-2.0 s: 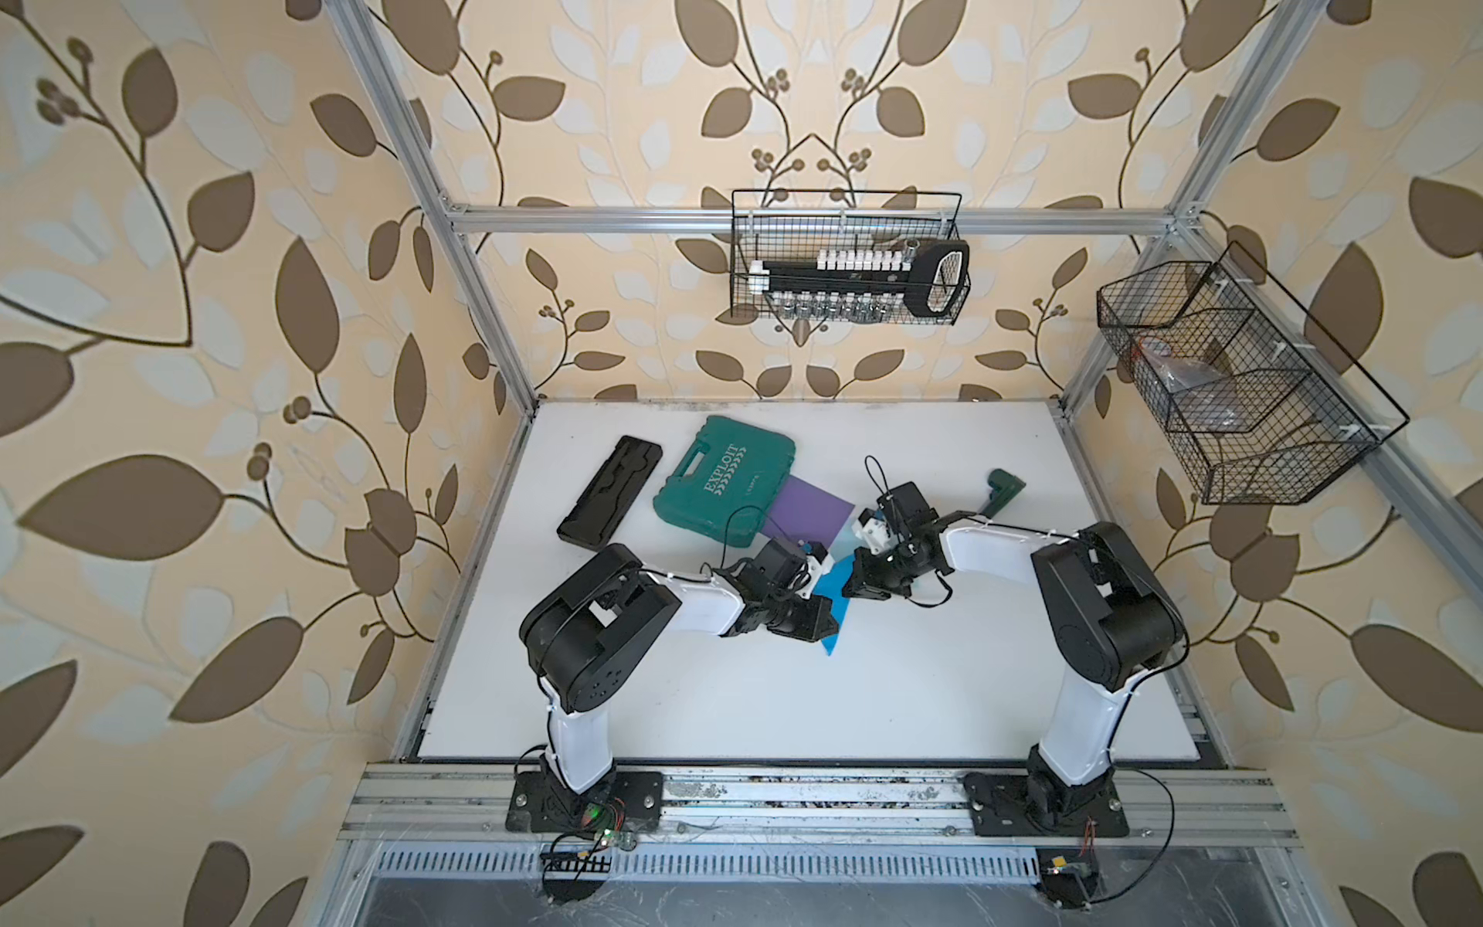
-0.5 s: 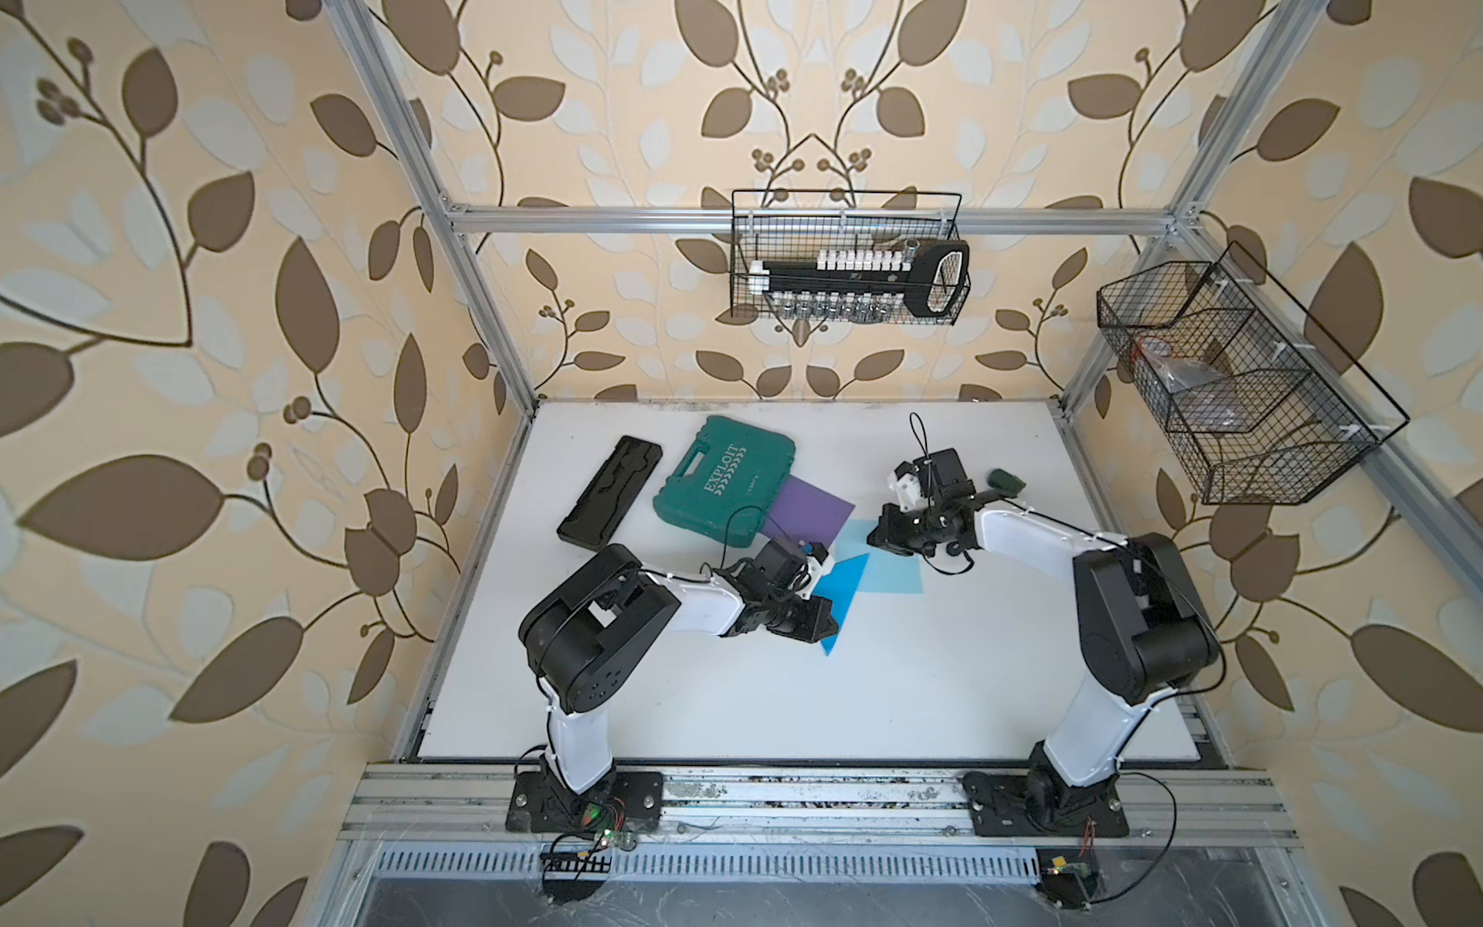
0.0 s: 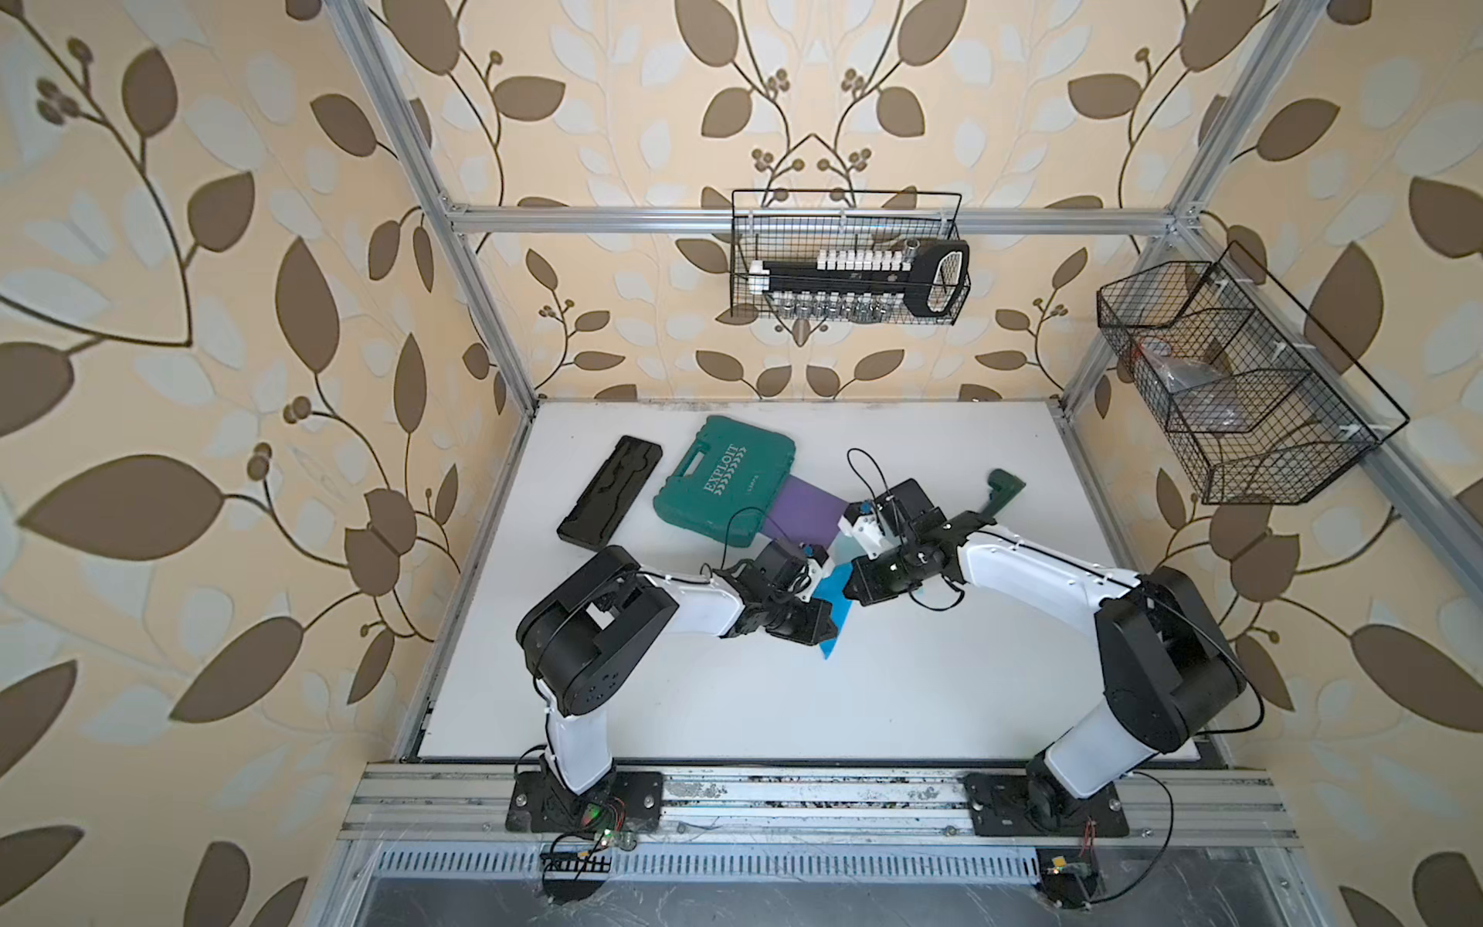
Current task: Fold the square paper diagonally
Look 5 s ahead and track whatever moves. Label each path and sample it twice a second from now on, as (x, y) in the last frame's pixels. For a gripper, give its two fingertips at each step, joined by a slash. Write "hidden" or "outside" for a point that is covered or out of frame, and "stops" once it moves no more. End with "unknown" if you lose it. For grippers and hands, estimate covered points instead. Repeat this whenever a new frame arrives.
robot's right gripper: (846, 593)/(847, 593) (846, 623)/(847, 623) (840, 621)/(841, 620) (837, 622)/(838, 622) (836, 616)/(837, 616) (845, 601)/(846, 601) (845, 597)/(845, 597) (849, 583)/(850, 583) (852, 574)/(853, 574) (840, 591)/(841, 591) (840, 589)/(841, 589)

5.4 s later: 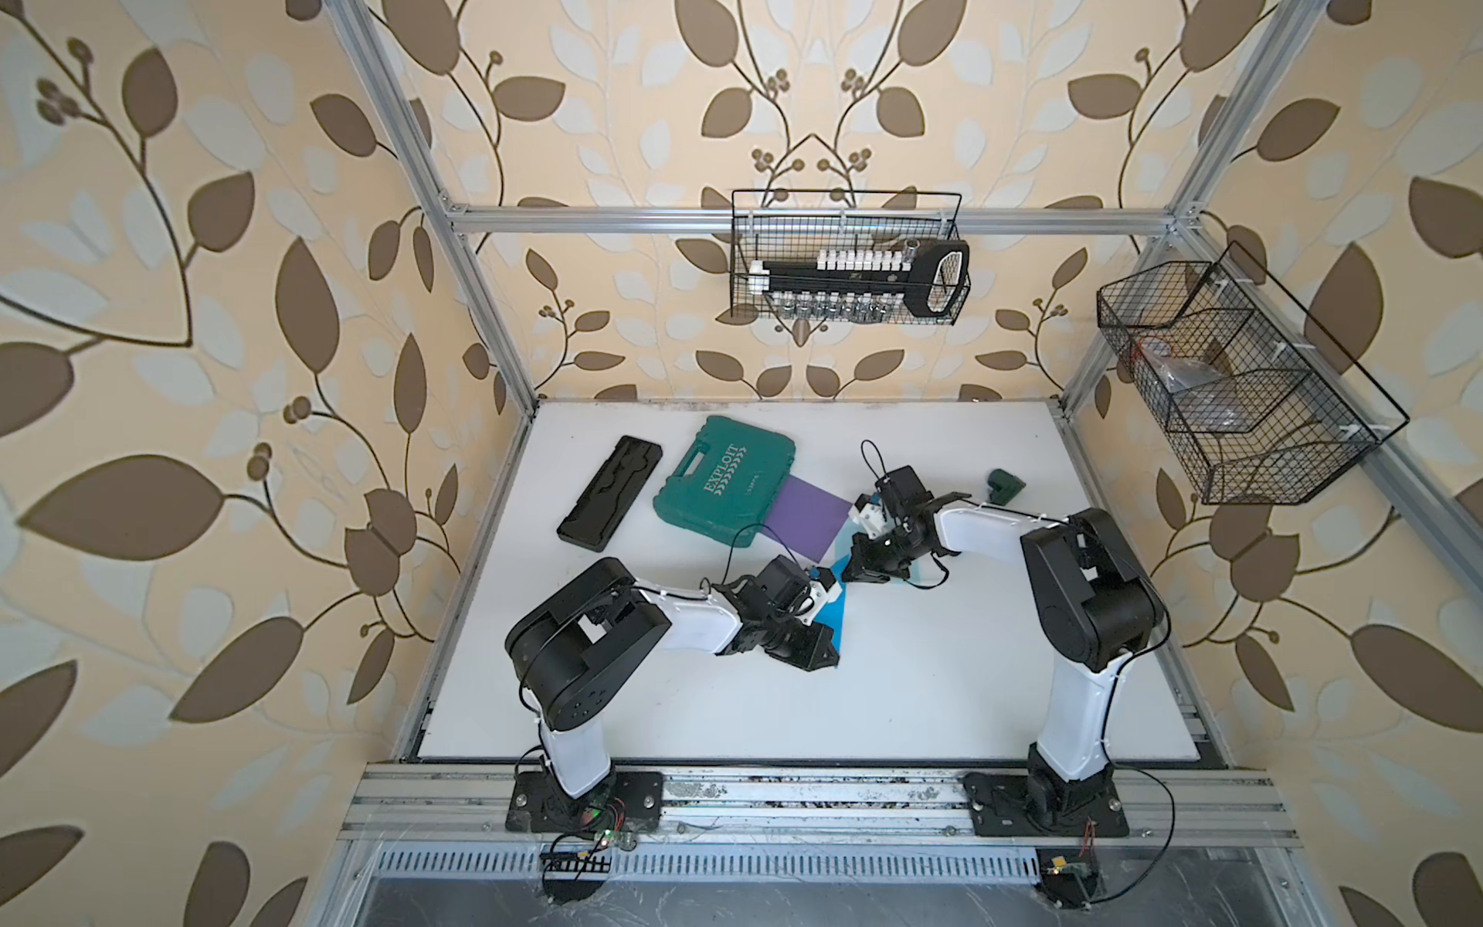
bright blue folded paper triangle: (825, 605) (825, 605) (816, 602) (790, 588) (759, 571) stops
light blue square paper: (878, 554) (878, 547) (877, 540) (876, 535) (877, 535) (878, 535) (874, 567) (882, 601) (897, 616) stops
robot's left gripper: (836, 661)/(837, 661) (836, 661)/(837, 661) (834, 660)/(835, 661) (787, 646)/(787, 646) (731, 616)/(740, 614) (723, 583)/(756, 580) (742, 594)/(776, 594) (798, 576)/(820, 579) (867, 591)/(880, 594) (883, 607)/(894, 610) (884, 608)/(895, 610)
robot's right gripper: (844, 577)/(845, 577) (846, 564)/(847, 564) (855, 545)/(855, 546) (885, 556)/(886, 556) (868, 542)/(886, 546) (854, 534)/(892, 543) (853, 564)/(886, 570) (887, 611)/(922, 620) (922, 616)/(960, 639) (927, 637)/(960, 659) (924, 652)/(950, 672)

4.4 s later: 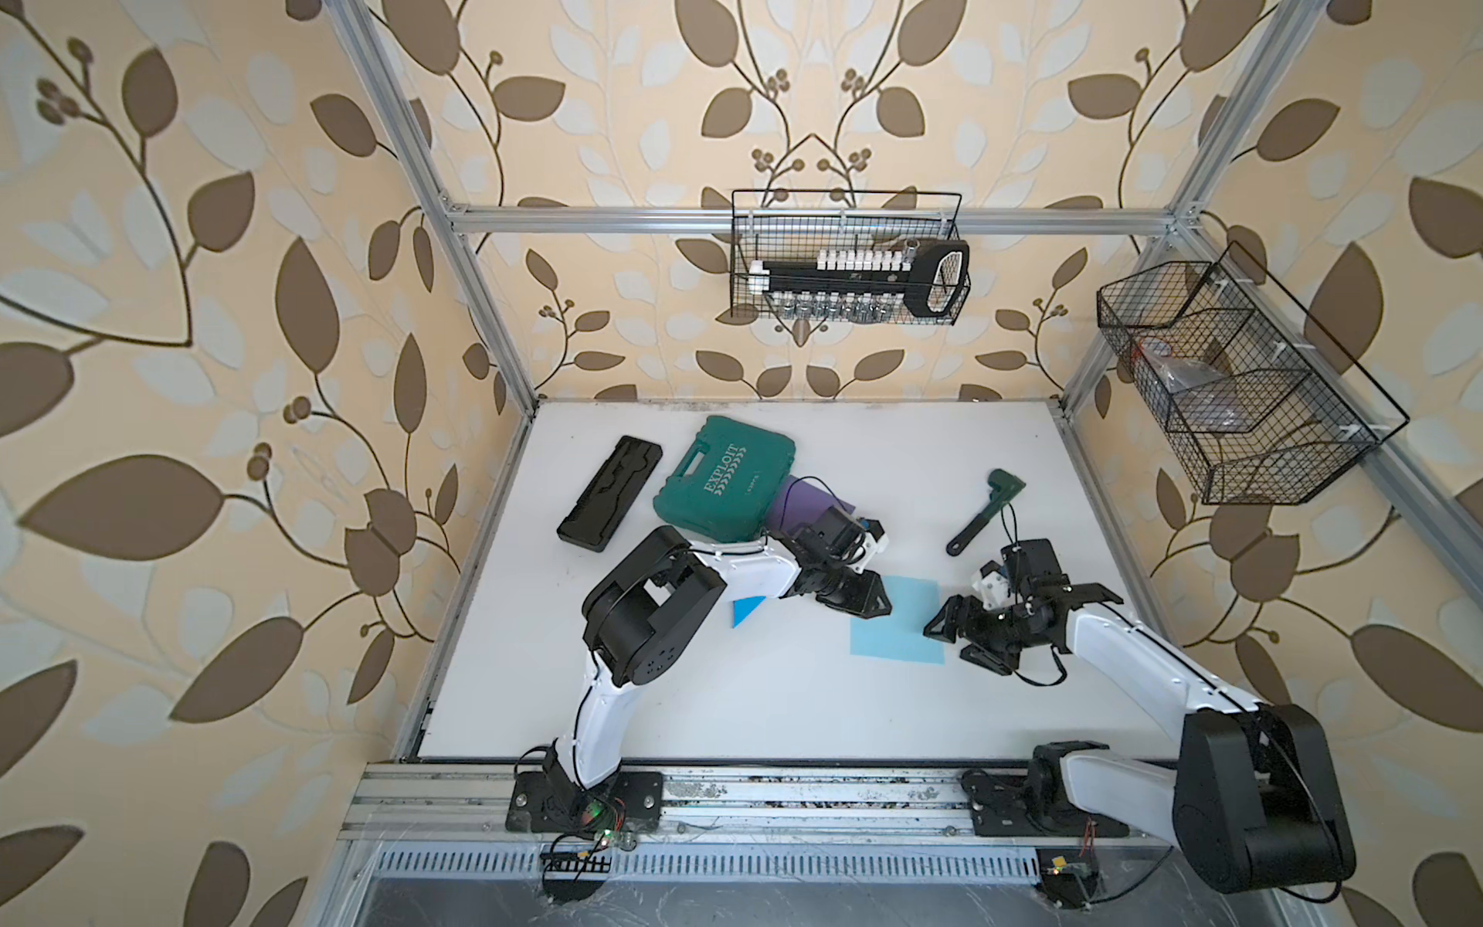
robot's right gripper: (926, 633)/(959, 655) (924, 648)/(950, 668) (924, 649)/(951, 670) (911, 618)/(933, 638) (898, 590)/(921, 614) (909, 606)/(936, 627) (899, 593)/(924, 612) (902, 594)/(922, 608) (902, 602)/(918, 613) (917, 615)/(930, 623) (932, 622)/(933, 623)

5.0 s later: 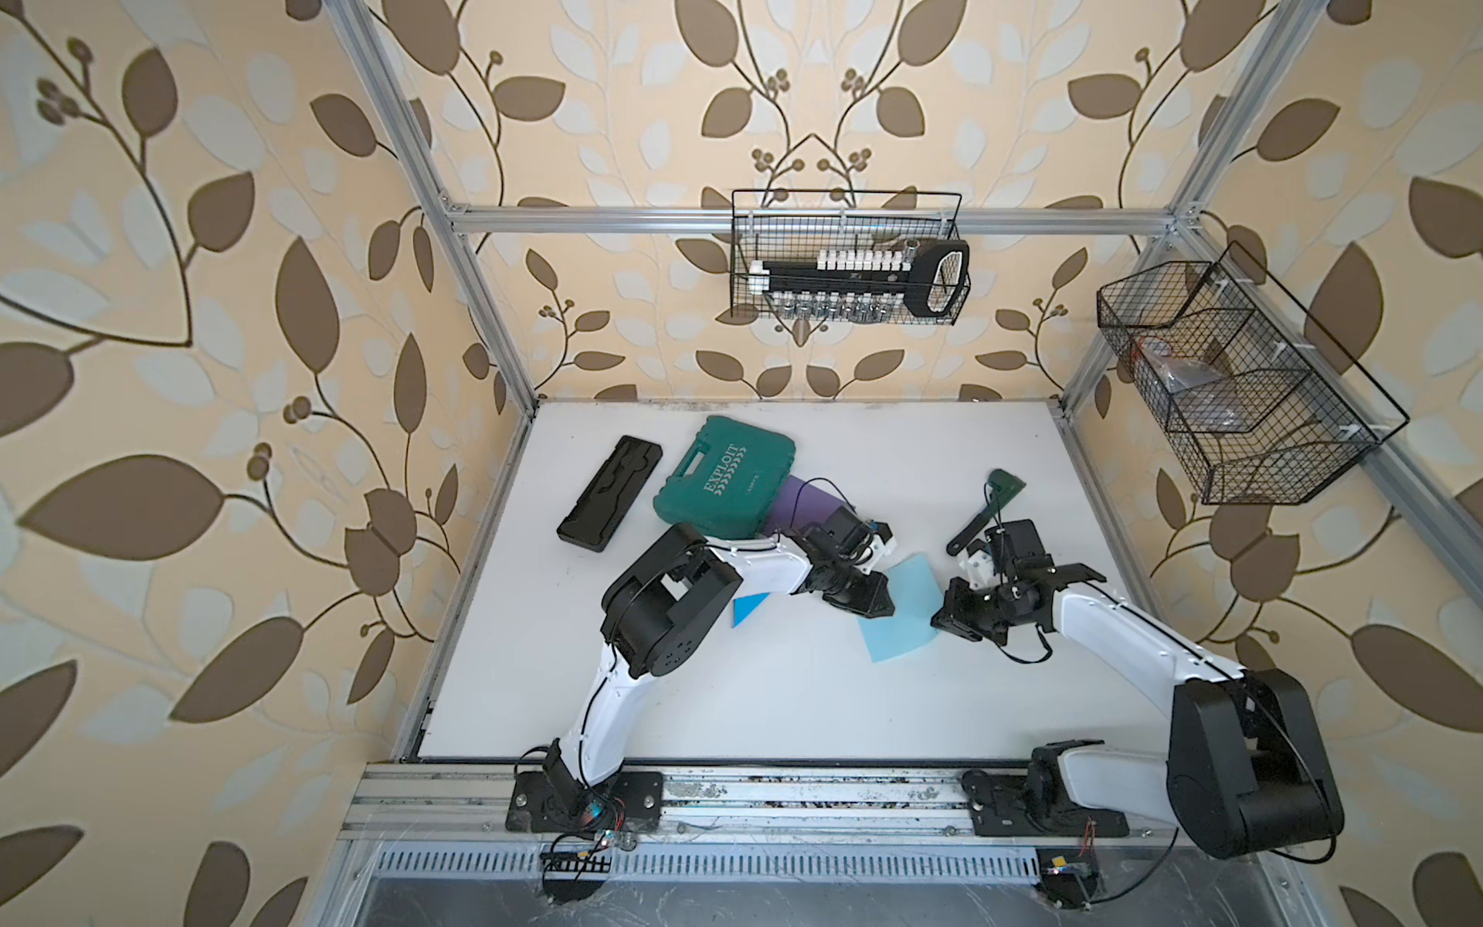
light blue square paper: (897, 607) (894, 600) (885, 605) (881, 611) (881, 607) (881, 603) (885, 603) (886, 602) (878, 600) (861, 610) (834, 623)
robot's left gripper: (887, 610)/(894, 612) (861, 605)/(876, 609) (863, 600)/(864, 600) (858, 600)/(859, 600) (862, 602)/(863, 603) (868, 601)/(869, 602) (869, 602)/(870, 602) (869, 603)/(870, 603) (868, 601)/(869, 601) (864, 601)/(865, 601) (854, 603)/(855, 603)
robot's right gripper: (932, 622)/(933, 623) (929, 607)/(930, 607) (918, 607)/(919, 607) (916, 607)/(917, 607) (915, 604)/(916, 604) (896, 589)/(897, 589) (883, 594)/(894, 595) (893, 586)/(909, 585) (890, 578)/(891, 578) (876, 595)/(877, 595) (865, 604)/(866, 604)

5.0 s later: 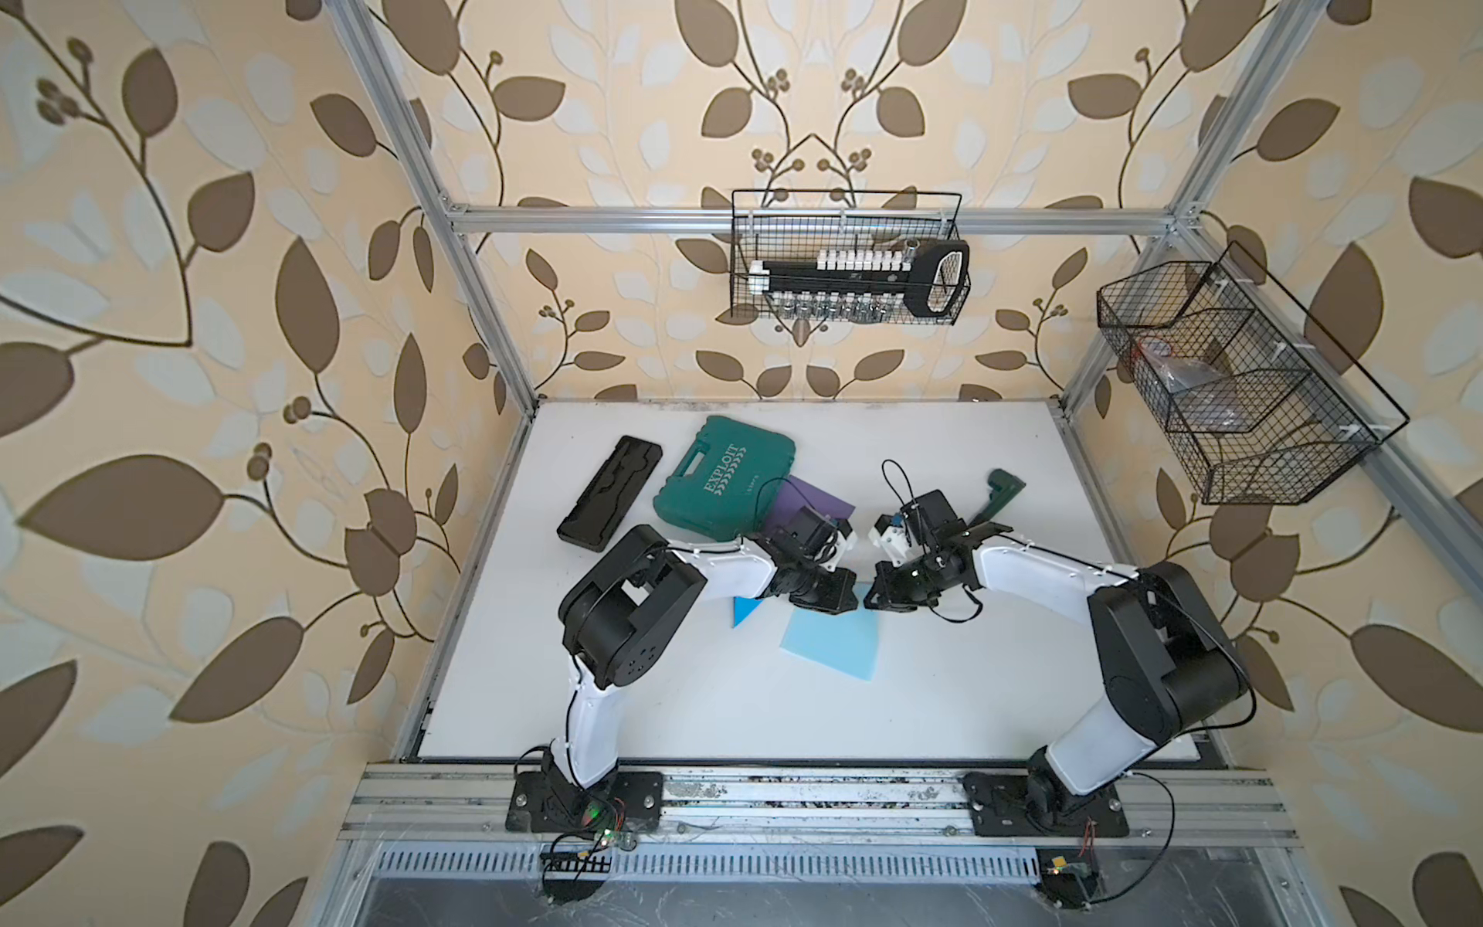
light blue square paper: (834, 623) (853, 614) (864, 610) (864, 610) (864, 610) (860, 610) (857, 610) (854, 610) (856, 611) (871, 607) (887, 603)
robot's left gripper: (854, 603)/(855, 603) (833, 588)/(834, 588) (804, 593)/(804, 593) (816, 610)/(817, 610) (824, 623)/(825, 623) (827, 619)/(828, 619) (827, 619)/(828, 619) (827, 619)/(828, 619) (827, 619)/(828, 619) (808, 620)/(809, 620) (814, 617)/(815, 617)
robot's right gripper: (865, 604)/(866, 604) (886, 594)/(887, 594) (896, 590)/(898, 590) (897, 592)/(898, 593) (892, 588)/(893, 588) (860, 607)/(861, 607) (849, 614)/(850, 614) (841, 617)/(842, 617) (831, 617)/(845, 617) (823, 613)/(846, 614) (836, 613)/(837, 613)

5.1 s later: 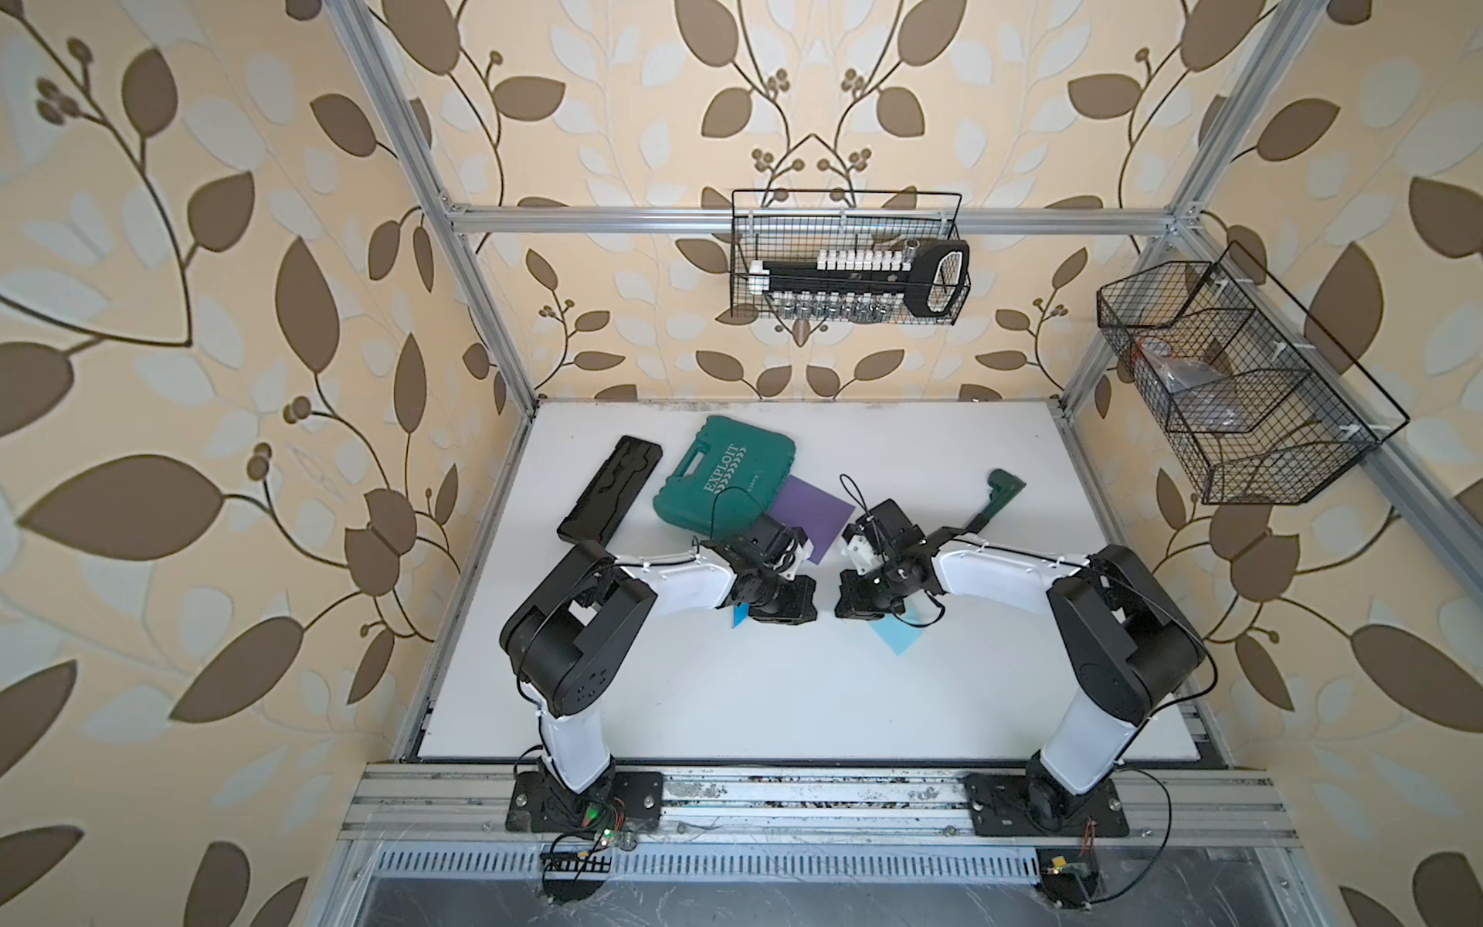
light blue square paper: (890, 603) (858, 605) (816, 607) (828, 609) (842, 612) stops
robot's right gripper: (837, 613)/(838, 613) (852, 592)/(854, 592) (877, 587)/(909, 593) (869, 592)/(909, 599) (882, 601)/(917, 613) (855, 596)/(885, 610) (838, 587)/(868, 604) (843, 585)/(862, 598) (844, 584)/(861, 595) (846, 583)/(860, 592) (859, 591)/(878, 599)

